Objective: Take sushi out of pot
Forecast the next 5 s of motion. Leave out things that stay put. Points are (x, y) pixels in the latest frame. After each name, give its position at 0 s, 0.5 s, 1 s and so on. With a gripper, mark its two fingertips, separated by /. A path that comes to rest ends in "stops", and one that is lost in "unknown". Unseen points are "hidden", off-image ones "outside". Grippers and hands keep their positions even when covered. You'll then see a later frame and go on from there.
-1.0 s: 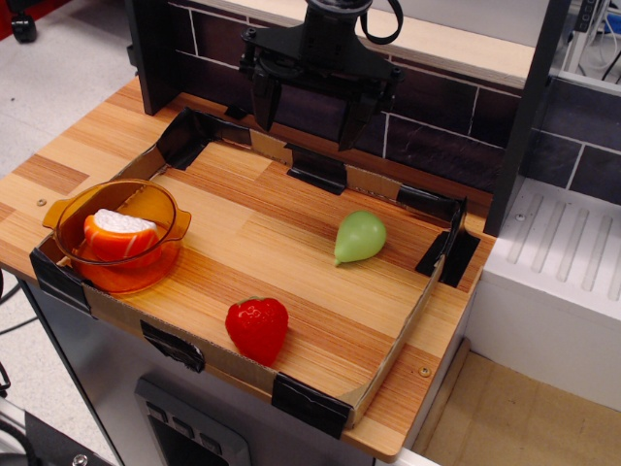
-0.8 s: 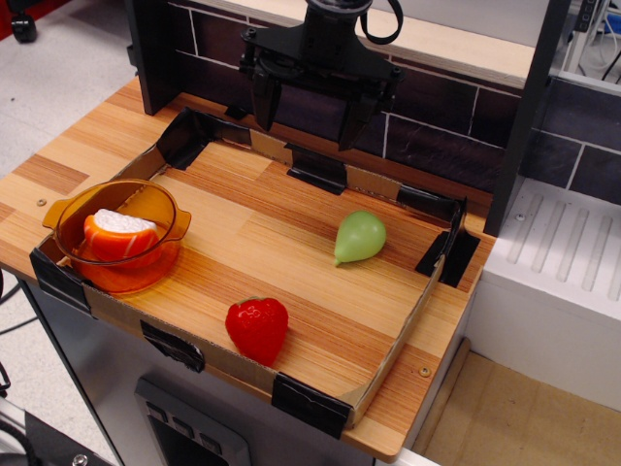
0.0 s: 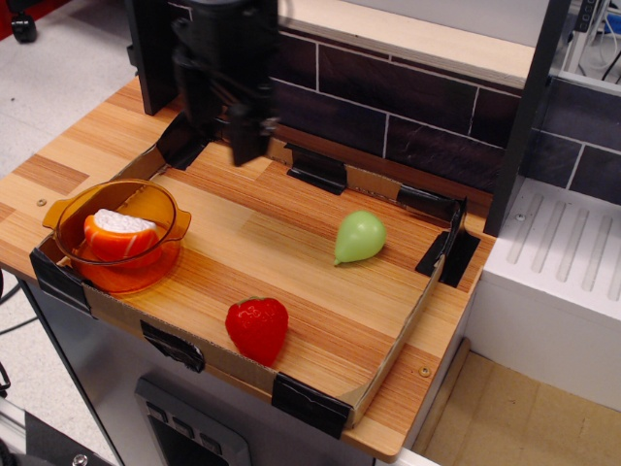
salmon sushi piece: (121, 238) (121, 238) (121, 238) (123, 236) (126, 234) (129, 232) (142, 160) (201, 160) (260, 160) (280, 190) (276, 191)
transparent orange pot: (119, 236) (119, 236) (119, 236) (121, 235) (124, 233) (129, 235) stops
black robot gripper: (205, 133)/(248, 162) (179, 153)/(174, 191) (143, 183)/(94, 222) (161, 200)/(107, 241) (153, 219)/(99, 260) (149, 221)/(109, 250) (153, 155)/(122, 179) (210, 155)/(188, 179) (266, 155)/(254, 179) (287, 181)/(272, 208) (286, 161)/(263, 201)

